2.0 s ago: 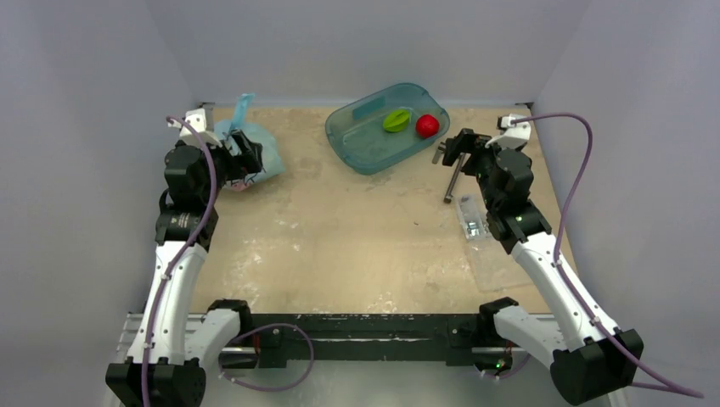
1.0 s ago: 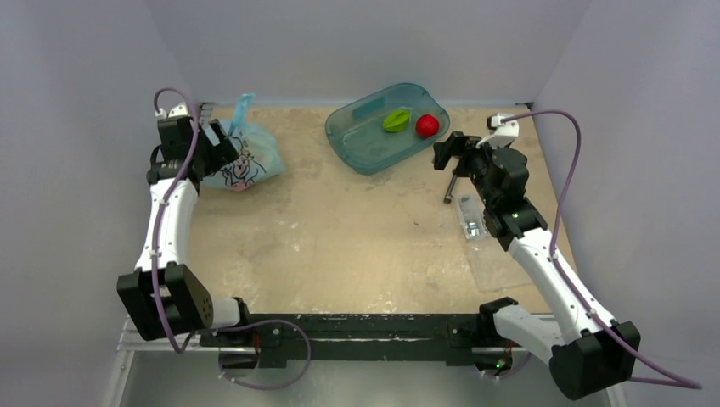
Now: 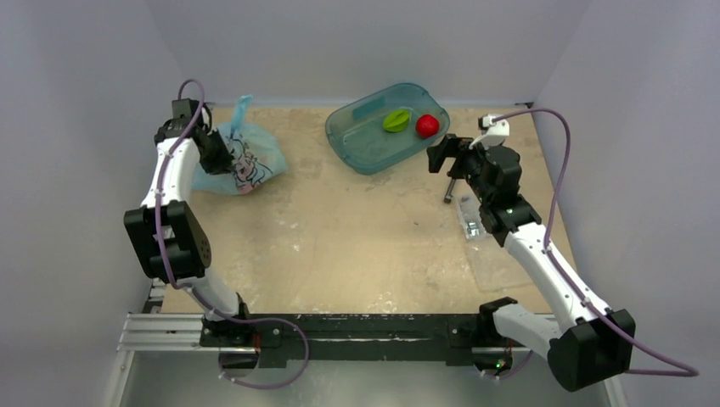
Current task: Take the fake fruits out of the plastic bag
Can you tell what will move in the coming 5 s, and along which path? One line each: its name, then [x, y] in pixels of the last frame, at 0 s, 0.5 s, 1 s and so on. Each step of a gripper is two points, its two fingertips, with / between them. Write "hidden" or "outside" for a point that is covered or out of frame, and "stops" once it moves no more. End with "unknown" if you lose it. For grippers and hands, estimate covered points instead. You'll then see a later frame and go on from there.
light blue printed plastic bag: [242, 159] [259, 175] [309, 198] [321, 199] [314, 204] [307, 232] [306, 232] [308, 233] [317, 235] stops
robot's left gripper: [233, 170]/[235, 169] [269, 170]/[270, 170] [313, 186]/[314, 186] [304, 175]/[320, 195] [277, 162]/[299, 174] [293, 172]/[314, 183] [312, 192]/[326, 199] [320, 204]/[321, 205] [330, 203]/[330, 204] [338, 207]/[339, 208] [337, 208]/[338, 209]
robot's right gripper: [429, 148]/[462, 149] [412, 163]/[442, 161] [403, 166]/[431, 163] [366, 185]/[391, 175] [319, 200]/[335, 191] [320, 273]/[328, 265] [325, 267]/[337, 255] [331, 263]/[345, 250] [373, 197]/[397, 188] [353, 209]/[370, 200] [341, 236]/[351, 225]

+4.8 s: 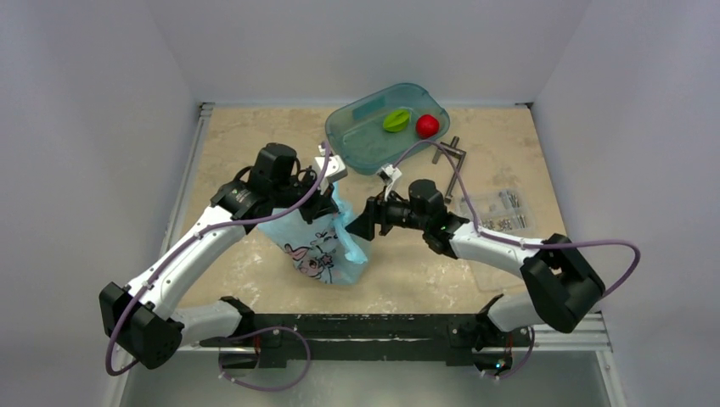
robot's left gripper: [338, 208]/[338, 209] [338, 209]/[338, 210] [335, 202]/[341, 218] [332, 196]/[341, 212] [334, 205]/[342, 219] [333, 205]/[334, 206] [306, 184]/[307, 185] [311, 185]/[312, 186] [312, 186]/[313, 187] [312, 186]/[313, 187] [299, 178]/[300, 179]
robot's right gripper: [345, 228]/[357, 218] [337, 238]/[346, 227] [344, 230]/[345, 229] [340, 236]/[341, 235] [343, 235]/[344, 234] [344, 233]/[345, 232] [354, 238]/[354, 237] [346, 237]/[359, 221] [324, 224]/[338, 210] [329, 221]/[338, 214] [349, 213]/[350, 213]

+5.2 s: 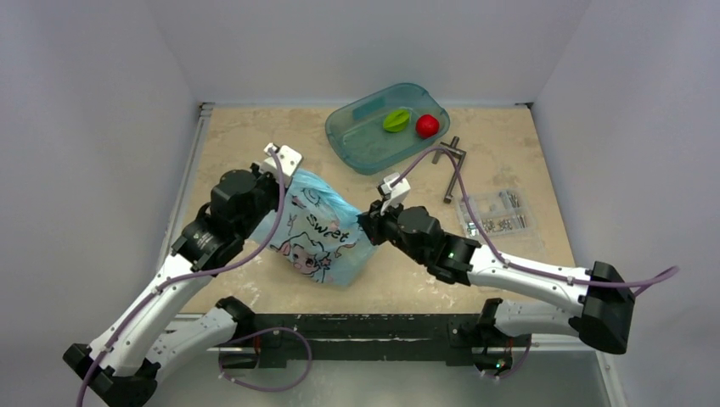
light blue printed plastic bag: [313, 229] [315, 233] [312, 244] [312, 248] [318, 250] [322, 244] [320, 248] [313, 239] [289, 208] [282, 239] [282, 242]
robot's left gripper: [283, 172]/[284, 173] [282, 168]/[299, 181] [307, 176]/[327, 199] [312, 182]/[328, 202] [307, 186]/[308, 187] [290, 171]/[299, 178] [301, 178]/[317, 191] [274, 169]/[275, 170] [260, 183]/[262, 183] [308, 242]/[309, 243] [305, 255]/[314, 259]
robot's right gripper: [357, 215]/[359, 215] [353, 221]/[355, 220] [347, 224]/[348, 222] [348, 223]/[349, 221] [352, 217]/[354, 216] [360, 213]/[361, 212] [357, 216]/[358, 214] [337, 199]/[339, 198] [297, 144]/[304, 142] [312, 193]/[345, 184] [309, 234]/[333, 225]

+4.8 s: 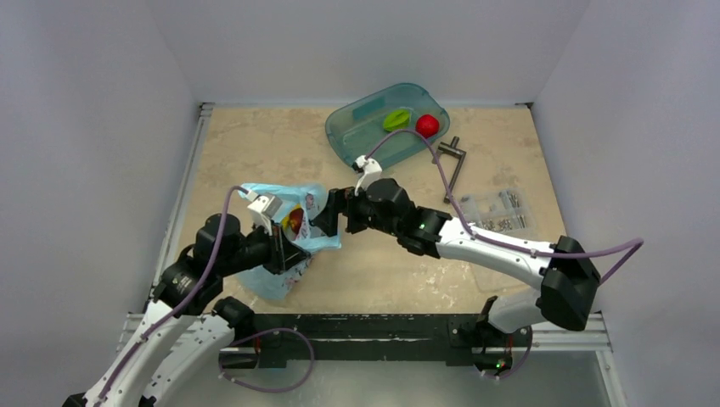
light blue printed plastic bag: [282, 242] [280, 243] [278, 243] [276, 239] [276, 224] [279, 219] [282, 232] [284, 240] [283, 231] [280, 221] [276, 226]
yellow fake bananas: [288, 220] [287, 223] [285, 223] [278, 221] hidden hidden [291, 207] [299, 211] [286, 203] [269, 198] [268, 206]
robot's left gripper: [308, 252]/[310, 253] [281, 233]/[308, 247] [252, 195]/[291, 201] [258, 176]/[270, 177] [233, 170]/[265, 174] [230, 208]/[263, 209] [252, 198]/[289, 195] [281, 185]/[306, 181] [286, 158]/[288, 158] [267, 139]/[268, 139] [268, 148]/[269, 148]
robot's right gripper: [314, 220]/[342, 212] [297, 244]/[315, 235] [292, 243]/[311, 234] [285, 225]/[298, 220] [278, 183]/[279, 182] [275, 182]/[275, 181] [304, 216]/[305, 215] [313, 222]/[313, 221] [307, 209]/[307, 208] [289, 197]/[307, 172] [307, 245]/[319, 224]

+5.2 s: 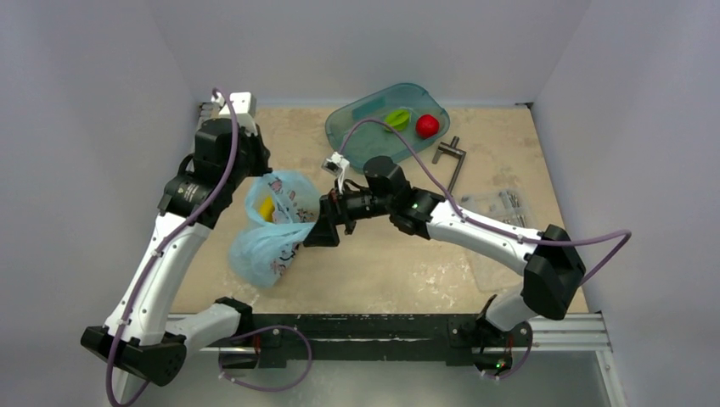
light blue printed plastic bag: [273, 228] [269, 220] [266, 208] [272, 212] [272, 216] [274, 218] [276, 220] [276, 220] [278, 220] stops
yellow fake bananas: [268, 210] [268, 210] hidden [260, 198] [261, 207] [260, 204] [260, 203] [262, 200] [266, 200] [272, 198] [278, 198]
robot's left gripper: [267, 151]/[268, 151] [260, 148]/[261, 148] [217, 104]/[219, 104] [238, 156]/[239, 156] [235, 152]/[237, 152] [242, 152]/[243, 152] [243, 152]/[244, 152] [244, 152]/[261, 152] [225, 190]/[265, 188] [228, 243]/[263, 230] [238, 218]/[271, 201]
robot's right gripper: [304, 243]/[316, 226] [301, 236]/[301, 235] [290, 156]/[291, 155] [315, 263]/[316, 261] [286, 294]/[300, 262] [288, 225]/[315, 202] [258, 200]/[285, 184] [270, 207]/[271, 206] [270, 207]/[271, 206] [279, 204]/[280, 204] [279, 204]/[280, 204]

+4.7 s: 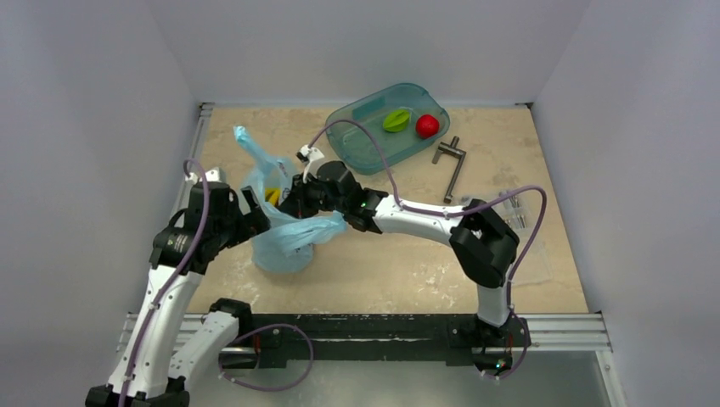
light blue printed plastic bag: [281, 218] [283, 218] [284, 216] [289, 209] [294, 205] [294, 204] [294, 203] [291, 208] [288, 214] stops
yellow fake bananas: [274, 198] [280, 198] [280, 201] hidden [266, 207] [266, 205] [266, 203] hidden [288, 210] stops
robot's left gripper: [233, 236]/[268, 221] [247, 210]/[279, 193] [265, 203]/[266, 203] [232, 210]/[233, 210] [236, 218]/[252, 214] [242, 171]/[272, 172] [243, 134]/[275, 134] [262, 139]/[266, 139] [269, 152]/[270, 152] [254, 159]/[276, 161] [254, 229]/[282, 226]
robot's right gripper: [280, 207]/[281, 207] [280, 205]/[281, 204] [287, 201]/[288, 201] [328, 165]/[329, 165] [314, 164]/[321, 161] [313, 156]/[341, 140] [285, 174]/[309, 154] [304, 189]/[305, 187] [303, 283]/[304, 281] [295, 289]/[306, 272] [289, 284]/[305, 257]

